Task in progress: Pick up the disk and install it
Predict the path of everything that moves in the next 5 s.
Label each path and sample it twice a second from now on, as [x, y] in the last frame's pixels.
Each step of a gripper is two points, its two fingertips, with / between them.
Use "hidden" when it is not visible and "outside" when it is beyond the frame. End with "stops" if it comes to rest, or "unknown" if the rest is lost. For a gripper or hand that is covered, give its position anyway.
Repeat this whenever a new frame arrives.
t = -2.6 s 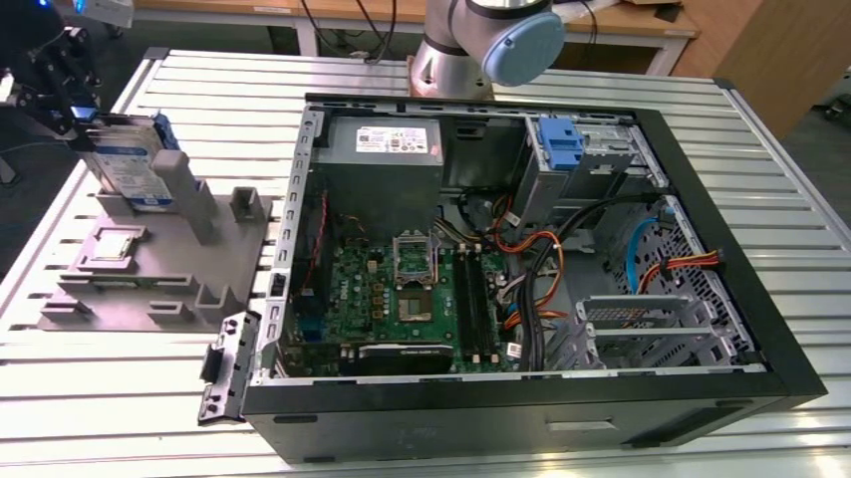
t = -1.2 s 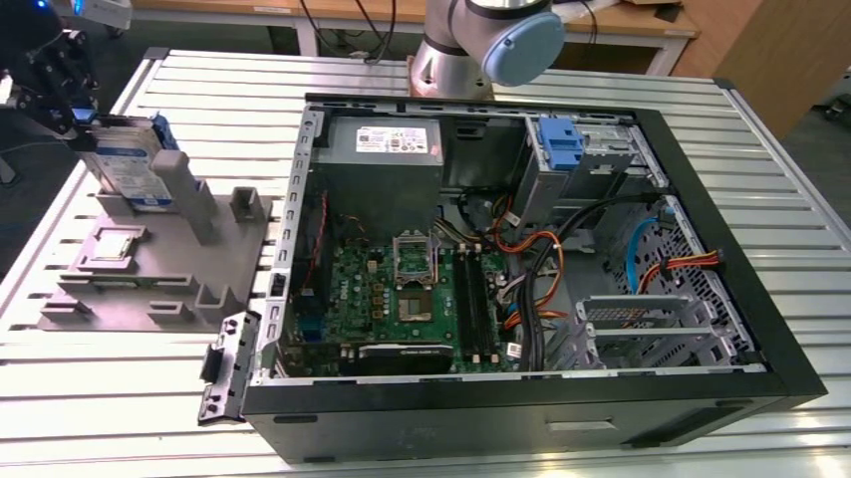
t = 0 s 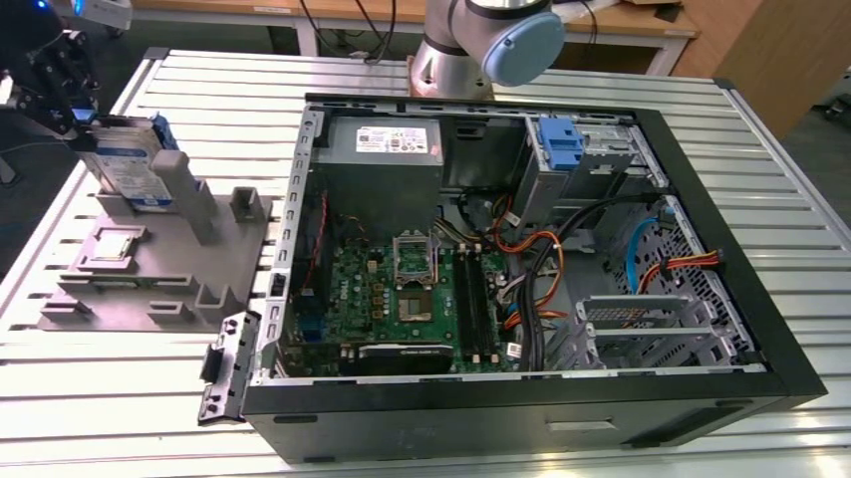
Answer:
hard disk in blue caddy: [136, 163] [134, 161] [133, 159] [131, 157] [129, 154] [126, 150] [124, 146] [121, 142] [120, 140] stops
gripper: [95, 135]/[84, 151] [94, 135]/[84, 151] [93, 132]/[82, 148] [90, 128]/[79, 144] [87, 123]/[76, 139] [84, 118]/[72, 134] [81, 114]/[69, 130] [79, 110]/[67, 126] [76, 106]/[63, 122] stops

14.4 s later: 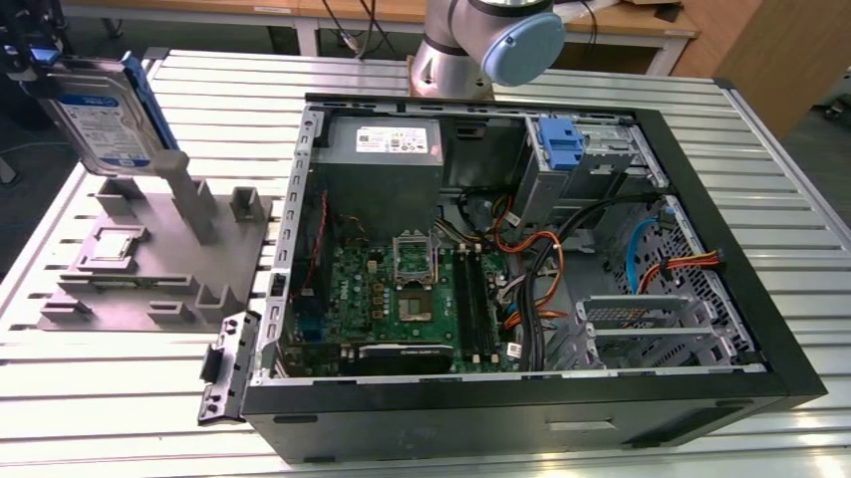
hard disk in blue caddy: [106, 116] [106, 115] [105, 113] [103, 111] [102, 108] [101, 106] [100, 104] stops
gripper: [61, 81]/[47, 97] [60, 80]/[46, 96] [59, 79]/[45, 95] [58, 78]/[45, 94] [58, 77]/[44, 93] [57, 76]/[43, 92] [52, 67]/[38, 83] stops

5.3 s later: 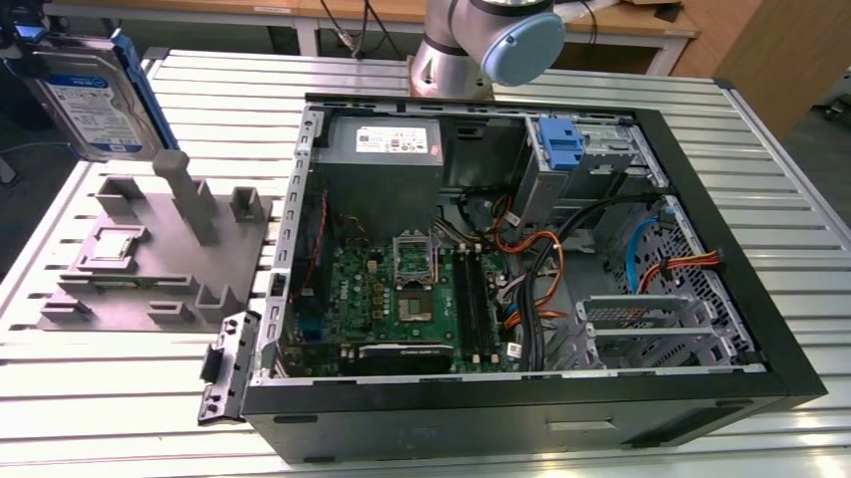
hard disk in blue caddy: [96, 98] [94, 95] [93, 93] [91, 91] [90, 89] [89, 87] [88, 86] [87, 84] stops
gripper: [48, 61]/[34, 77] [47, 60]/[33, 76] [44, 54]/[29, 70] [42, 52]/[28, 68] [41, 50]/[26, 66] [40, 49]/[25, 65] [39, 47]/[23, 62] [37, 45]/[21, 60] stops

